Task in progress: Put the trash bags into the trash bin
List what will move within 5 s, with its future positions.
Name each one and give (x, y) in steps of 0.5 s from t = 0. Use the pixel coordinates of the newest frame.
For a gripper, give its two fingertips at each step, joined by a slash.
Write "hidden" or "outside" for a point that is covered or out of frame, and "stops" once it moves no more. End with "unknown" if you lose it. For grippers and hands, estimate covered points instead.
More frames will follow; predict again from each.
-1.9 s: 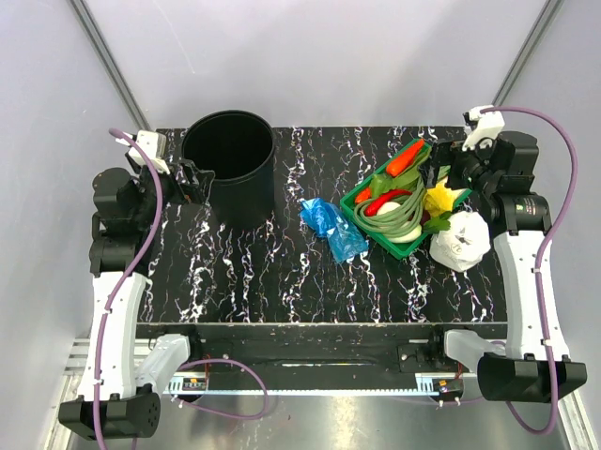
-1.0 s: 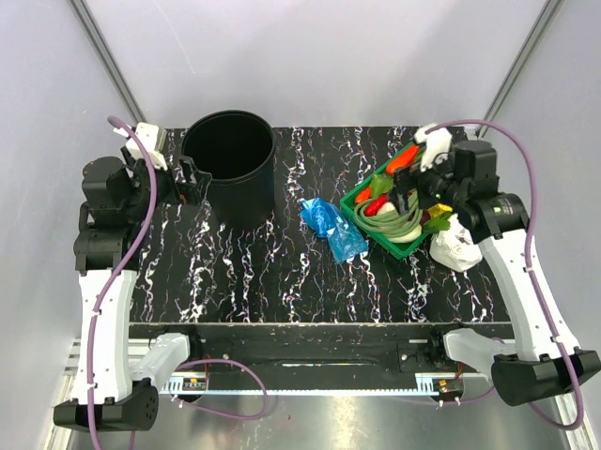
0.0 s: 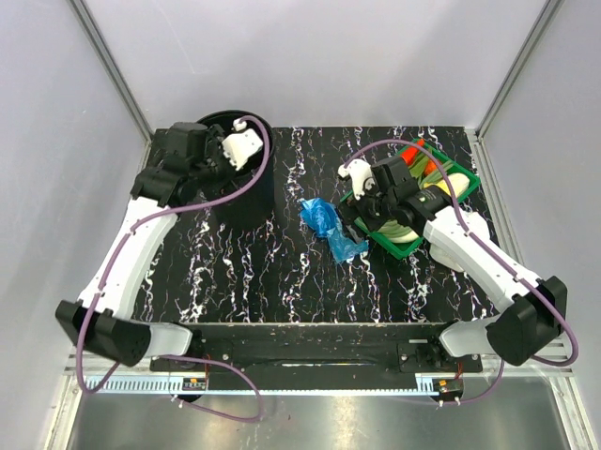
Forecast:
black trash bin: (231, 168) (231, 168) (224, 172) (201, 179) (177, 185) (164, 189) (167, 187) (170, 185) stops
robot's left gripper: (221, 157)/(244, 186) (235, 174)/(245, 196) (243, 190)/(243, 191) (222, 207)/(223, 208) (203, 216)/(204, 217) (199, 195)/(200, 196) (200, 195)/(201, 196) (190, 188)/(205, 204) (180, 170)/(207, 196) (202, 164)/(229, 195) (223, 191)/(244, 220)
robot's right gripper: (345, 233)/(366, 213) (346, 239)/(366, 219) (345, 241)/(365, 221) (336, 235)/(355, 216) (314, 225)/(333, 209) (312, 222)/(331, 207) (311, 226)/(329, 212) (315, 233)/(330, 222) (319, 229)/(325, 224) (307, 243)/(316, 235) (316, 246)/(326, 237)

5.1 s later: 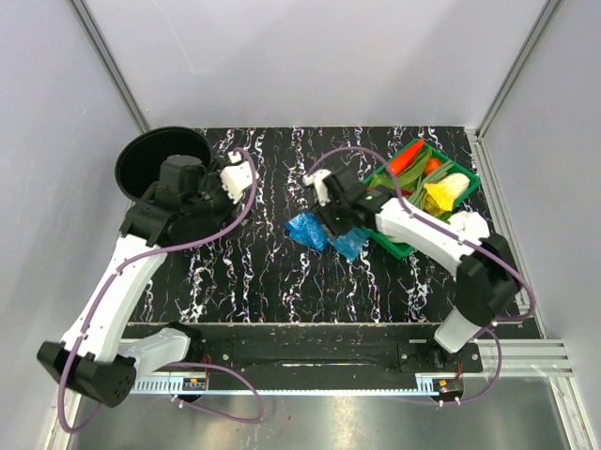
blue trash bag: (327, 236) (327, 236) (327, 236) (331, 229) (341, 223) (344, 219) (348, 215) (360, 218) (364, 221) (365, 224) (367, 227)
robot's left gripper: (233, 190)/(253, 219) (279, 200)/(287, 230) (288, 201)/(292, 231) (287, 198)/(290, 228) (294, 197)/(295, 228) (306, 192)/(313, 220) (318, 190)/(328, 214) (316, 198)/(327, 221) (313, 209)/(324, 231) (321, 218)/(332, 238) (326, 231)/(327, 232)
robot's right gripper: (327, 235)/(338, 226) (341, 258)/(352, 249) (345, 250)/(348, 247) (346, 230)/(346, 230) (355, 201)/(355, 201) (369, 203)/(369, 203) (390, 213)/(390, 213) (409, 224)/(409, 224) (426, 219)/(426, 219) stops

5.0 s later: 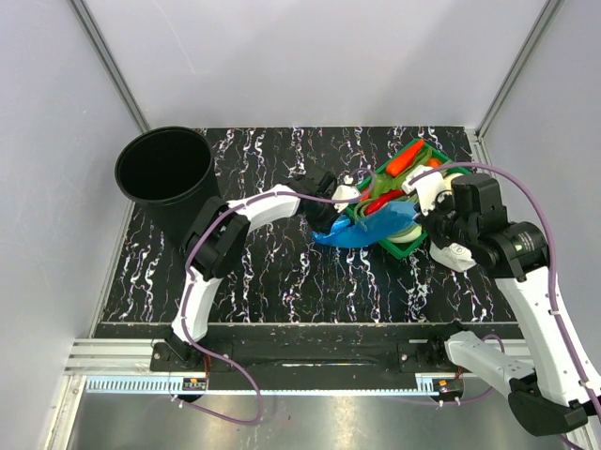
blue trash bag: (367, 227) (337, 242) (326, 253) (331, 255) (341, 265) (352, 270) stops
robot's left gripper: (326, 231)/(327, 231) (286, 223)/(288, 225) (270, 237)/(273, 239) (262, 234)/(271, 242) (277, 226)/(291, 240) (280, 221)/(294, 237) (283, 223)/(295, 236) (291, 233)/(292, 234) (285, 231)/(285, 231) (271, 232)/(274, 235) (287, 235)/(298, 248)
robot's right gripper: (427, 223)/(427, 223) (400, 258)/(400, 258) (401, 282)/(401, 282) (419, 284)/(419, 284) (414, 294)/(421, 283) (375, 260)/(384, 248) (343, 243)/(348, 239) (345, 270)/(345, 270) (351, 267)/(351, 267) (358, 263)/(358, 263) (358, 263)/(358, 263)

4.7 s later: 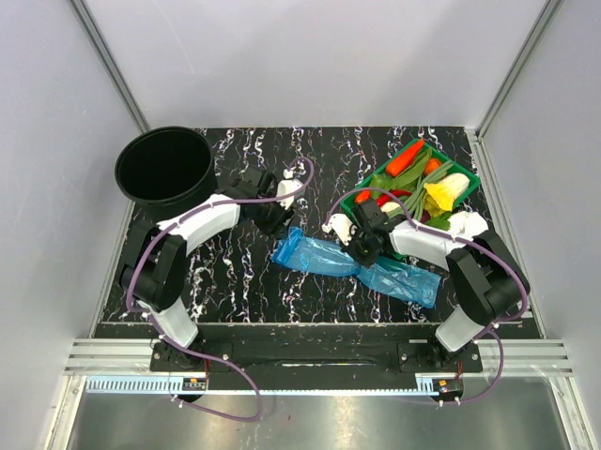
robot's left gripper: (277, 228)/(287, 238) (279, 240)/(292, 254) (275, 234)/(287, 249) (266, 228)/(279, 242) (258, 226)/(272, 239) (246, 223)/(260, 237) (233, 223)/(248, 236) (256, 215)/(271, 227) (265, 232)/(280, 240) (270, 225)/(284, 233) (270, 223)/(284, 231)
robot's right gripper: (358, 263)/(358, 263) (358, 263)/(358, 263) (360, 263)/(360, 263) (363, 263)/(363, 263) (364, 263)/(364, 263) (366, 262)/(366, 262) (376, 265)/(376, 265) (371, 267)/(371, 267) (354, 258)/(355, 256) (352, 263)/(353, 261) (351, 263)/(352, 261)

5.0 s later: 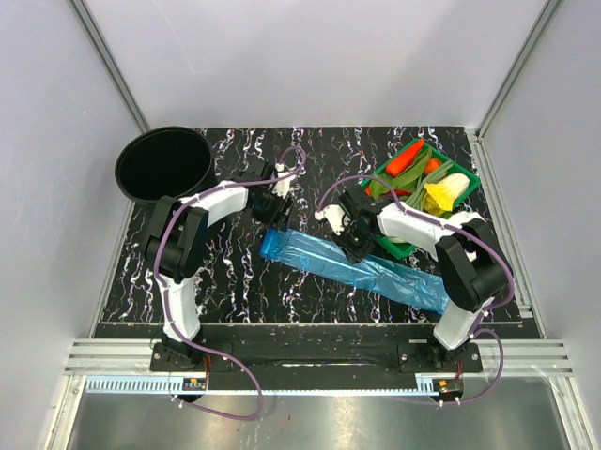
robot's left gripper: (270, 224)/(285, 231) (265, 223)/(279, 231) (267, 225)/(280, 231) (276, 230)/(279, 231) (277, 242)/(279, 243) (284, 238)/(285, 240) stops
robot's right gripper: (351, 263)/(352, 261) (351, 263)/(352, 261) (351, 263)/(352, 261) (343, 258)/(346, 254) (325, 238)/(333, 231) (312, 238)/(318, 229) (300, 245)/(302, 232) (302, 249)/(302, 235) (299, 249)/(299, 237) (298, 246)/(298, 245) (299, 248)/(299, 248)

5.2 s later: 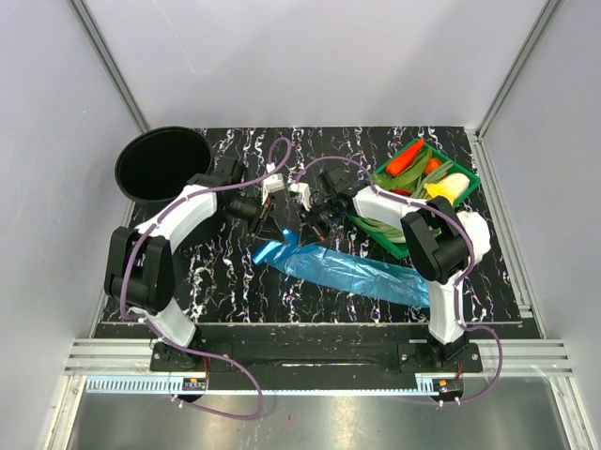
robot's left gripper: (285, 237)/(286, 239) (285, 231)/(286, 234) (282, 230)/(283, 232) (279, 227)/(281, 229) (281, 225)/(282, 227) (278, 213)/(279, 216) (274, 211)/(276, 213) (267, 207)/(277, 216) (256, 201)/(269, 221) (254, 219)/(269, 235) (255, 229)/(269, 241)
robot's right gripper: (300, 246)/(300, 246) (296, 241)/(296, 241) (293, 244)/(293, 244) (293, 242)/(293, 242) (301, 243)/(301, 243) (314, 236)/(315, 236) (319, 238)/(323, 235) (323, 243)/(329, 238) (328, 259)/(334, 252) stops

